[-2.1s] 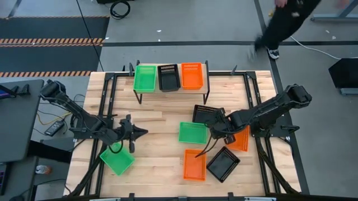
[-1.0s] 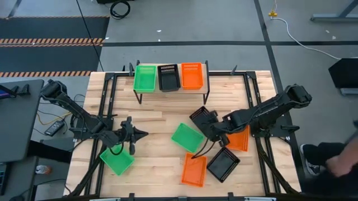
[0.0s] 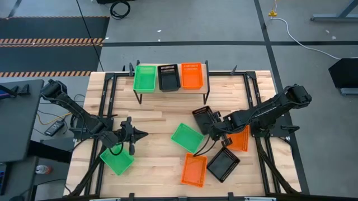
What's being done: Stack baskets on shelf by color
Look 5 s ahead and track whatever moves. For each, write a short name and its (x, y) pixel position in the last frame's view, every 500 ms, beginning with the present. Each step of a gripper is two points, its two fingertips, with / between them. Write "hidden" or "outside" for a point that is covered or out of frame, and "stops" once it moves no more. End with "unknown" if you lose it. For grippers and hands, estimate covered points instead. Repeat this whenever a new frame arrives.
black plastic basket: (204, 120) (191, 102) (178, 83) (166, 70) (163, 70) (168, 72) (170, 75) stops
robot's right gripper: (214, 131)/(214, 131) (204, 131)/(204, 130) (185, 99)/(185, 99) (172, 85)/(172, 85) (169, 83)/(169, 83) (175, 84)/(175, 84) (175, 86)/(175, 82) (175, 88)/(175, 83) (177, 91)/(177, 85) (174, 91)/(174, 86) (171, 91)/(172, 87)

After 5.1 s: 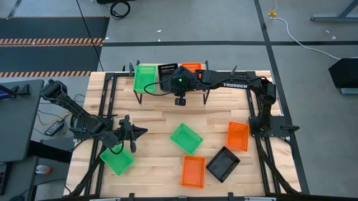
robot's right gripper: (171, 91)/(172, 87) (171, 91)/(171, 88) (171, 87)/(171, 87) (168, 88)/(168, 88) (168, 80)/(169, 78) (167, 81)/(167, 80) (163, 83)/(164, 82) (162, 87)/(162, 86) (163, 84)/(163, 82) (182, 109)/(182, 102) (202, 135)/(201, 129)

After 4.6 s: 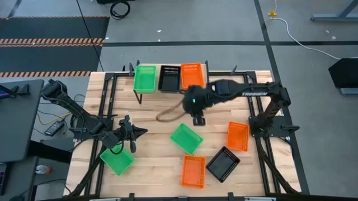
orange plastic basket: (194, 171) (194, 171) (194, 171) (194, 171) (194, 171) (194, 171) (194, 171) (195, 170) (197, 161) (202, 150) (207, 143)
green plastic basket: (186, 138) (186, 138) (186, 138) (186, 138) (186, 138) (186, 138) (186, 138) (187, 137) (189, 132) (191, 129) (190, 128)
black plastic basket: (223, 164) (223, 164) (223, 164) (223, 164) (223, 164) (223, 164) (223, 164) (224, 164) (227, 162) stops
robot's right gripper: (189, 114)/(188, 107) (203, 140)/(202, 134) (202, 156)/(201, 150) (203, 166)/(202, 160) (203, 176)/(201, 169) (206, 180)/(203, 173) (206, 178)/(203, 172) (205, 178)/(202, 172) (205, 165)/(204, 164) (207, 160)/(207, 160) (215, 150)/(215, 150)

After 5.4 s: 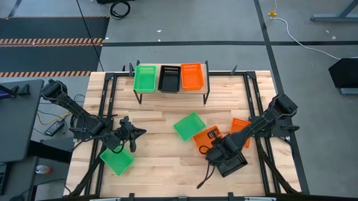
orange plastic basket: (209, 141) (209, 141) (209, 141) (209, 142) (209, 142) (209, 136) (212, 122) (211, 106) (200, 85) (194, 74) (192, 73)
green plastic basket: (190, 126) (190, 126) (190, 126) (190, 126) (190, 126) (189, 126) (185, 122) (182, 119) stops
robot's right gripper: (218, 149)/(216, 146) (198, 153)/(199, 146) (199, 148)/(201, 141) (195, 151)/(198, 145) (194, 154)/(196, 148) (201, 149)/(203, 145) (211, 140)/(211, 140) (208, 123)/(208, 122) (204, 99)/(204, 99) (196, 86)/(196, 86) (195, 86)/(195, 85)

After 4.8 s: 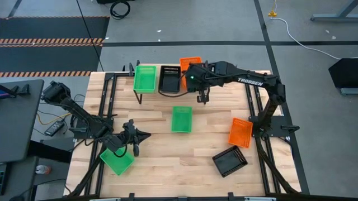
robot's left gripper: (151, 134)/(151, 135) (151, 134)/(151, 135) (151, 134)/(151, 134) (151, 134)/(151, 135) (151, 134)/(151, 135) (151, 134)/(151, 135) (151, 134)/(151, 135) (151, 134)/(151, 135) (155, 140)/(155, 142) (138, 157)/(140, 159) (130, 170)/(135, 175)
robot's right gripper: (195, 86)/(195, 85) (195, 86)/(195, 86) (196, 87)/(196, 86) (196, 89)/(196, 88) (197, 86)/(197, 85) (197, 88)/(197, 84) (193, 97)/(193, 91) (199, 121)/(198, 114) (204, 131)/(203, 125) (206, 137)/(206, 131) (207, 141)/(206, 135)

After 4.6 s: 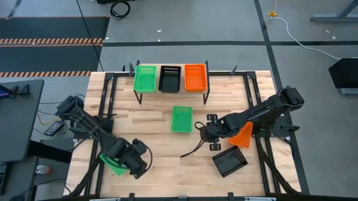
green plastic basket: (117, 159) (117, 159) (117, 159) (117, 159) (118, 159) (119, 159) (125, 147) (136, 116) (142, 86) (143, 77) (144, 77)
robot's left gripper: (135, 161)/(137, 163) (128, 170)/(134, 176) (125, 165)/(132, 171) (128, 166)/(133, 172) (128, 168)/(132, 172) (129, 169)/(132, 172) (137, 159)/(137, 159) (142, 130)/(142, 130) (148, 99)/(148, 99) (145, 83)/(145, 83) (146, 86)/(146, 86)
robot's right gripper: (207, 137)/(206, 132) (206, 142)/(206, 136) (207, 146)/(207, 140) (205, 147)/(205, 141) (205, 147)/(204, 141) (205, 147)/(204, 141) (203, 147)/(203, 141) (202, 144)/(202, 137) (202, 141)/(201, 135) (200, 134)/(199, 128) (201, 129)/(200, 123)

